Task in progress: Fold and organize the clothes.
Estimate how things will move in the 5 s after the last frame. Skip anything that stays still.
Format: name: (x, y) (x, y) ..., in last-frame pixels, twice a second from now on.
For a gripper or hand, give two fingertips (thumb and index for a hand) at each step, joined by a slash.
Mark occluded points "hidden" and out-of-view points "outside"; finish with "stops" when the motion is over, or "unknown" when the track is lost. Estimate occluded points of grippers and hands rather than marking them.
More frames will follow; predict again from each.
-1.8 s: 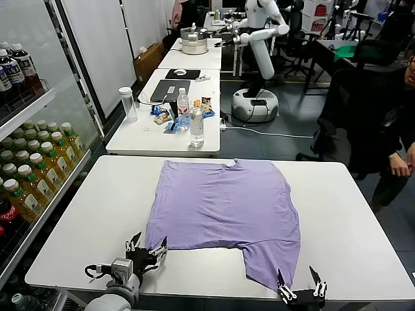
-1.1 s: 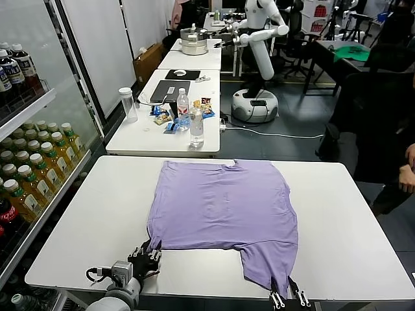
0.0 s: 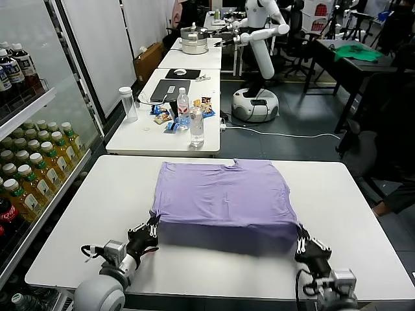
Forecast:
purple T-shirt: (226, 200) (222, 192) (222, 190) (222, 191) (222, 191) (223, 191) (225, 194) (228, 203) (230, 215) (232, 225) (232, 225)
robot's left gripper: (157, 216)/(159, 216) (156, 207)/(158, 207) (157, 200)/(160, 200) (150, 198)/(166, 201) (150, 206)/(173, 210) (157, 207)/(168, 208) (161, 209)/(162, 209) (160, 216)/(161, 216) (160, 243)/(161, 243) (147, 245)/(159, 248) (135, 217)/(160, 220)
robot's right gripper: (299, 214)/(297, 214) (292, 194)/(290, 194) (290, 188)/(284, 189) (307, 198)/(286, 201) (306, 212)/(283, 214) (290, 217)/(281, 218) (288, 225)/(287, 225) (299, 242)/(297, 242) (313, 255)/(307, 256) (327, 240)/(304, 242) (312, 201)/(286, 204)

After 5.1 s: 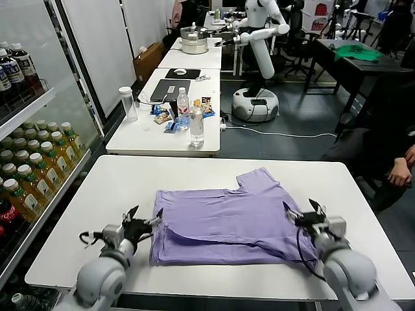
purple T-shirt: (232, 225) (232, 225) (232, 225) (233, 225) (234, 225) (235, 226) (236, 229) (237, 231) (238, 238) (238, 238) (234, 238)
human hand on the left: (410, 179)/(405, 186) (414, 183)/(412, 189) outside outside outside outside outside outside outside outside outside
robot's left gripper: (136, 211)/(161, 213) (146, 189)/(169, 190) (151, 190)/(173, 192) (156, 195)/(169, 196) (164, 199)/(166, 199) (162, 193)/(163, 193) (164, 197)/(165, 197) (163, 209)/(165, 209) (163, 219)/(167, 219) (153, 222)/(173, 223) (153, 228)/(172, 226)
robot's right gripper: (306, 194)/(282, 196) (289, 171)/(267, 172) (287, 173)/(266, 174) (277, 177)/(266, 178) (272, 179)/(270, 179) (276, 174)/(275, 174) (294, 180)/(293, 180) (309, 199)/(307, 199) (312, 212)/(305, 212) (323, 220)/(301, 221) (327, 225)/(301, 226)

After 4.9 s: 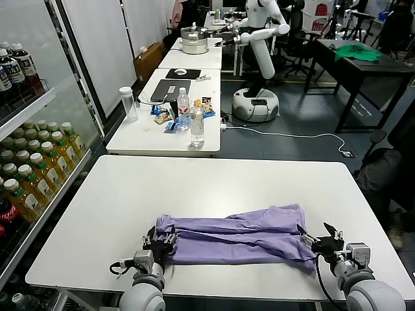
purple T-shirt: (238, 238) (219, 234) (200, 230) (180, 226) (198, 227) (204, 228) (207, 229) (207, 229) (207, 229) (200, 226) (191, 221)
robot's left gripper: (151, 226)/(173, 224) (159, 230)/(166, 229) (125, 216)/(127, 215) (113, 194)/(115, 193) (175, 192)/(176, 191) (215, 202)/(220, 200) (211, 205)/(227, 200) (168, 215)/(192, 213) (162, 222)/(184, 223) (170, 222)/(178, 221) (165, 212)/(167, 211)
robot's right gripper: (326, 225)/(300, 226) (329, 225)/(302, 226) (330, 224)/(303, 225) (330, 226)/(303, 227) (334, 226)/(307, 227) (336, 226)/(308, 227) (330, 225)/(303, 226) stops

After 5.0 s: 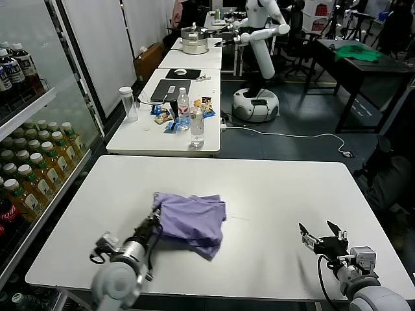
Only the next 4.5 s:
purple T-shirt: (191, 221) (179, 215) (166, 209) (197, 214) (209, 218) (209, 218) (211, 217) (219, 213) (230, 210) (232, 211)
robot's left gripper: (165, 212)/(167, 211) (115, 183)/(116, 182) (161, 181)/(162, 181) (229, 204)/(236, 205) (223, 205)/(245, 212) (162, 205)/(188, 207) (137, 210)/(165, 209) (129, 213)/(157, 211) (133, 214)/(161, 213) (141, 212)/(169, 213)
robot's right gripper: (330, 223)/(302, 225) (328, 221)/(301, 223) (329, 221)/(301, 223) (334, 219)/(306, 221) (319, 212)/(292, 214) (276, 212)/(252, 214) (257, 218)/(238, 218) (253, 214)/(248, 214) (269, 196)/(263, 197) (304, 202)/(282, 205)

